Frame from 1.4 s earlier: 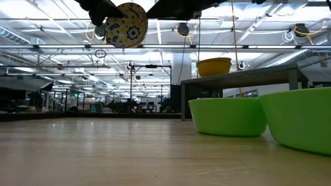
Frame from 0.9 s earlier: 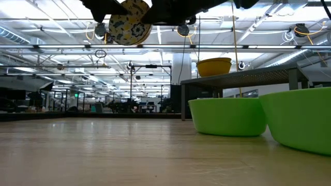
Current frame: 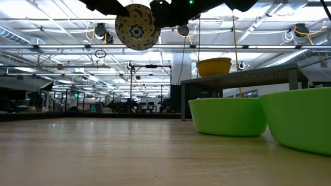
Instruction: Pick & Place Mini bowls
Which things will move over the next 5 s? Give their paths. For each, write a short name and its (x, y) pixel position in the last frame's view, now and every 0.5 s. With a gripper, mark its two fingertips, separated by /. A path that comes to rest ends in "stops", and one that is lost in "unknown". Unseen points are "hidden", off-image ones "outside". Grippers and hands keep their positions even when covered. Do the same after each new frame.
yellow bowl with floral interior: (138, 27) (142, 26) (147, 25) (152, 25) (171, 29) (191, 33) (207, 37) (207, 44) (210, 46) (213, 48) (213, 56)
robot's left gripper: (127, 11)/(129, 12) (132, 4)/(135, 6) outside outside (134, 4)/(136, 4) (134, 6)/(136, 7) (135, 6)/(136, 7) stops
robot's right gripper: (158, 23)/(158, 23) (156, 24)/(157, 24) (152, 29)/(152, 29) (166, 23)/(166, 23) (187, 19)/(187, 19) (201, 22)/(201, 22) (217, 35)/(217, 35) (219, 42)/(219, 42) (216, 48)/(216, 48) (221, 46)/(221, 46) (221, 55)/(221, 55)

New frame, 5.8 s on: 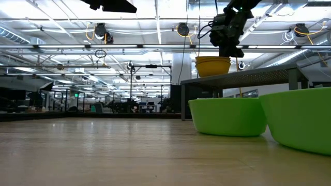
robot's left gripper: (134, 9)/(136, 10) (135, 10)/(136, 11) (135, 10)/(136, 11) (134, 11)/(136, 11) (134, 11)/(136, 12) (138, 15)/(138, 15) (137, 32)/(138, 32) (137, 31)/(138, 30) (139, 29)/(139, 29) (139, 32)/(140, 32) (139, 33)/(139, 33)
robot's right gripper: (221, 63)/(221, 63) (220, 61)/(222, 63) (219, 49)/(221, 52) (233, 10)/(233, 16) (299, 23)/(298, 29) outside outside outside outside outside outside

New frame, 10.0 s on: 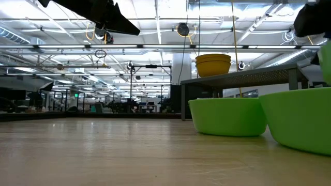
green plastic bowl: (327, 63) (315, 42) (302, 22) hidden hidden hidden hidden hidden hidden (265, 18) (273, 43)
robot's right gripper: outside (311, 36)/(311, 36) (283, 17)/(283, 17) (257, 2)/(257, 2) outside outside outside outside (239, 3)/(239, 3) (258, 22)/(258, 22) (271, 45)/(271, 45)

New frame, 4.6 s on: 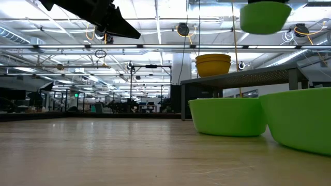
green plastic bowl: (265, 18) (273, 46) (274, 58) (270, 59) stops
robot's right gripper: (263, 24)/(263, 24) (269, 49)/(269, 49) (275, 62)/(275, 62) (271, 65)/(272, 65) (270, 65)/(272, 67) (270, 61)/(271, 64) (264, 53)/(266, 56) (240, 29)/(239, 33) outside (231, 14)/(222, 22) (295, 12)/(279, 27)

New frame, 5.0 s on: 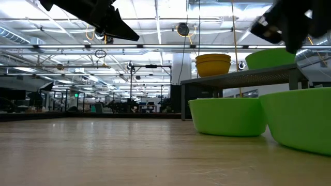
green plastic bowl: (302, 120) (302, 120) (304, 120) (307, 120) (311, 119) (316, 118) (321, 117) (319, 88) (317, 52) (311, 22) (291, 16)
robot's right gripper: (295, 12)/(279, 27) (311, 66)/(299, 74) (312, 76)/(301, 84) (326, 86)/(313, 94) outside/(325, 101) outside/(324, 101) (329, 98)/(329, 99) (329, 98)/(329, 98) (306, 63)/(306, 63) (292, 10)/(292, 10) (266, 5)/(266, 5)

